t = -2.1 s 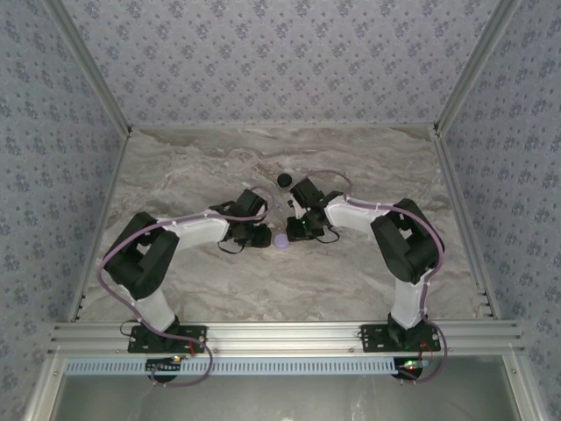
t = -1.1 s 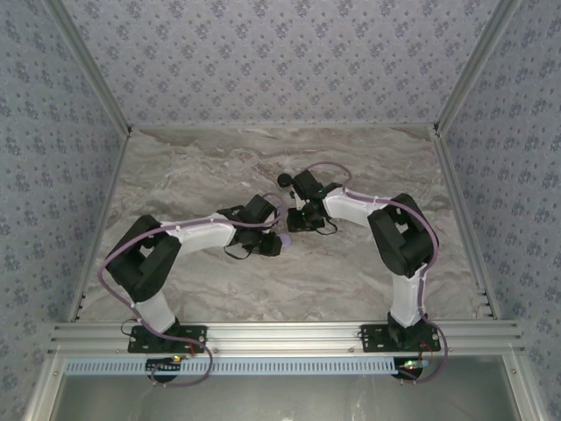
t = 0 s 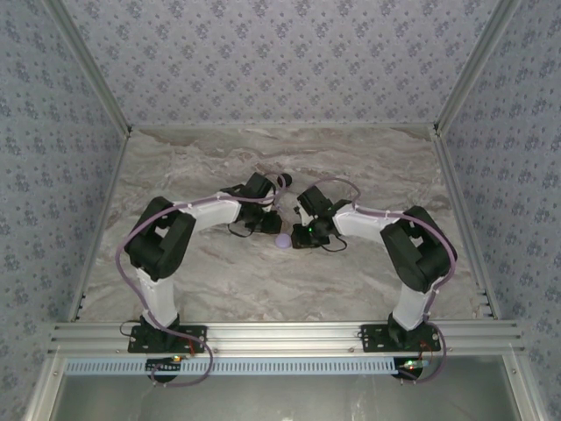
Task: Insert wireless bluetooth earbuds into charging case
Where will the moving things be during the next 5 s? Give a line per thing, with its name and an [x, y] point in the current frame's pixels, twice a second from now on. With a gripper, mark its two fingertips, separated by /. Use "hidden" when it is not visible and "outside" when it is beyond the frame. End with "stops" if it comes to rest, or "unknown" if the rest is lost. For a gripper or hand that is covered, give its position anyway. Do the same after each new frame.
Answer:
purple earbud charging case: [283, 240] [282, 248] [284, 251] [284, 251] [284, 251] [284, 251] [283, 251] [283, 250] [285, 249] [286, 248] [290, 224]
robot's left gripper: [275, 227]/[280, 228] [275, 236]/[280, 237] [267, 241]/[274, 242] [257, 242]/[270, 241] [265, 245]/[276, 243] [269, 249]/[280, 247] [275, 248]/[285, 246] [281, 250]/[288, 248] [282, 250]/[287, 248] [284, 241]/[288, 239] [288, 215]/[292, 215]
robot's right gripper: [296, 243]/[300, 242] [293, 241]/[297, 240] [294, 239]/[298, 238] [298, 235]/[308, 235] [291, 240]/[298, 241] [290, 243]/[296, 244] [289, 244]/[294, 244] [289, 245]/[294, 246] [290, 245]/[295, 246] [302, 237]/[309, 238] [309, 223]/[318, 222]

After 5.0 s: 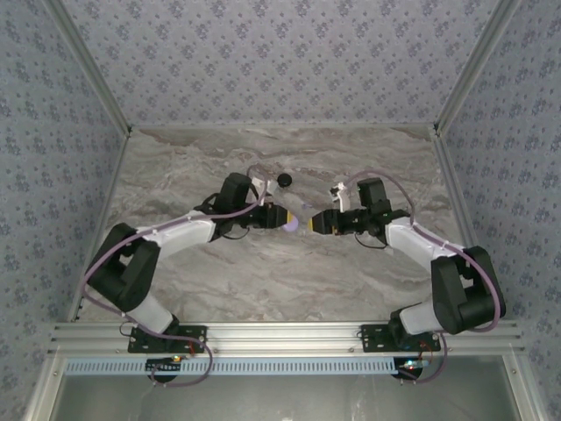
purple earbud charging case: [290, 224] [291, 213] [291, 214] [295, 205] [299, 196] [292, 192] [288, 191] [288, 191] [285, 193] [287, 199] [288, 203]
robot's left gripper: [289, 216]/[292, 216] [290, 205]/[293, 206] [291, 206]/[294, 207] [289, 204]/[296, 206] [273, 197]/[282, 200] [278, 193]/[285, 197] [281, 191]/[286, 194] [284, 191]/[288, 194] [282, 193]/[284, 194] [282, 200]/[284, 202] [285, 203]/[286, 205]
robot's right gripper: [309, 223]/[318, 223] [303, 215]/[308, 211] [295, 216]/[299, 212] [295, 213]/[296, 212] [303, 197]/[304, 196] [297, 190]/[298, 189] [293, 190]/[294, 189] [290, 192]/[292, 190] [292, 195]/[297, 192] [295, 198]/[301, 192] [292, 202]/[297, 197]

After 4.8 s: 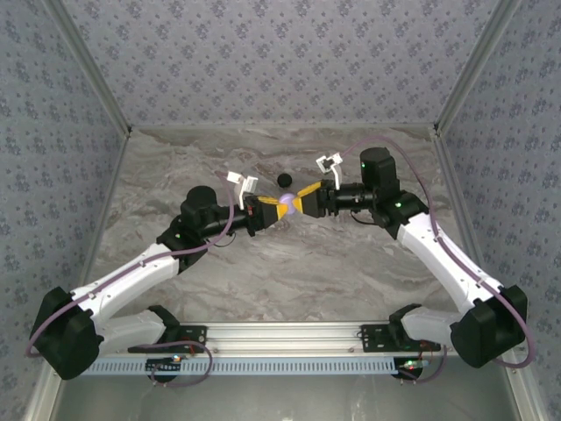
purple earbud charging case: [288, 203] [288, 203] [286, 202] [285, 202] [285, 202] [286, 206] [288, 209] [291, 214] [289, 215] [287, 214] [284, 213]
robot's left gripper: [284, 203]/[286, 205] [285, 203]/[286, 205] [285, 201]/[288, 205] [286, 201]/[289, 205] [285, 202]/[287, 205] [285, 203]/[287, 207] [288, 207]/[290, 212] [290, 215]/[292, 219] [289, 216]/[291, 220] [286, 216]/[288, 220] [283, 214]/[285, 218]
robot's right gripper: [294, 200]/[299, 193] [293, 201]/[295, 198] [291, 199]/[293, 197] [291, 199]/[293, 197] [296, 199]/[303, 193] [298, 207]/[307, 199] [296, 206]/[306, 198] [301, 198]/[313, 192] [326, 186]/[339, 184] [317, 185]/[321, 185] [310, 194]/[313, 194]

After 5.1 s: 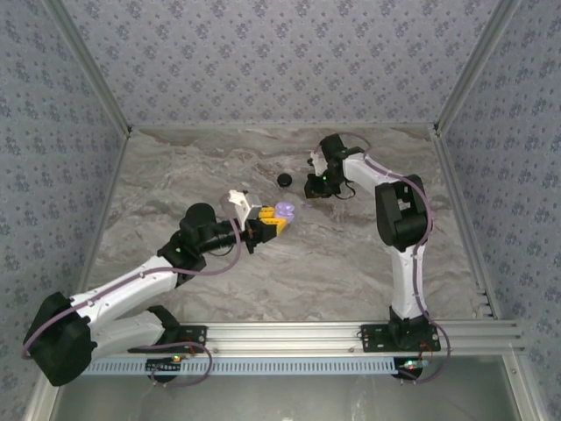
robot's right gripper: [309, 195]/[312, 195] [310, 199]/[313, 198] [310, 202]/[312, 202] [308, 208]/[310, 207] [301, 206]/[312, 205] [301, 203]/[311, 202] [302, 204]/[310, 203] [302, 204]/[309, 203] [302, 205]/[308, 204] [303, 205]/[306, 205] [306, 213]/[309, 212]

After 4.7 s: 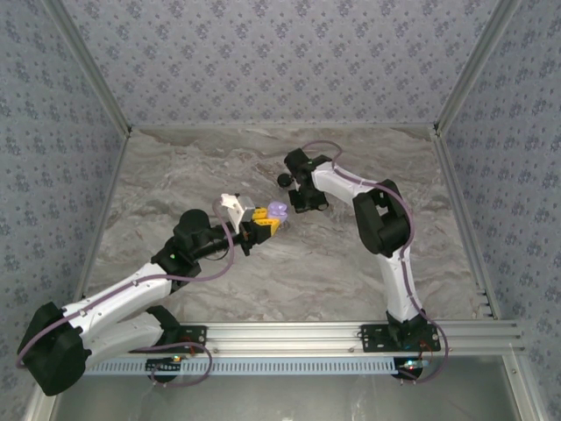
purple earbud charging case: [277, 212] [277, 213] [276, 213] [275, 214] [275, 215] [277, 214] [280, 211] [288, 207] [295, 206] [297, 203] [297, 201]
robot's left gripper: [275, 214]/[278, 218] [275, 215]/[277, 219] [275, 215]/[277, 219] [274, 215]/[277, 219] [274, 217]/[277, 220] [276, 215]/[278, 217] [281, 212]/[284, 214] [289, 208]/[292, 210] [295, 205]/[298, 208] [300, 203]/[302, 206] [300, 202]/[302, 205]
robot's right gripper: [304, 208]/[307, 207] [305, 214]/[311, 212] [306, 215]/[312, 213] [308, 214]/[312, 213] [316, 207]/[320, 206] [316, 192]/[320, 191] [314, 185]/[319, 183] [306, 187]/[310, 185] [298, 187]/[302, 184] stops

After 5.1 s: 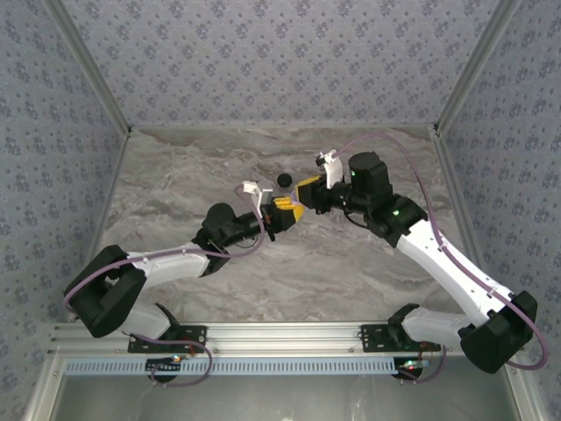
robot's right gripper: [297, 185]/[301, 183] [297, 185]/[302, 182] [296, 186]/[301, 184] [294, 191]/[299, 188] [295, 194]/[300, 190] [295, 196]/[304, 190] [293, 196]/[305, 189] [299, 193]/[313, 185] [305, 195]/[311, 192] [300, 199]/[306, 196] [306, 193]/[317, 188]

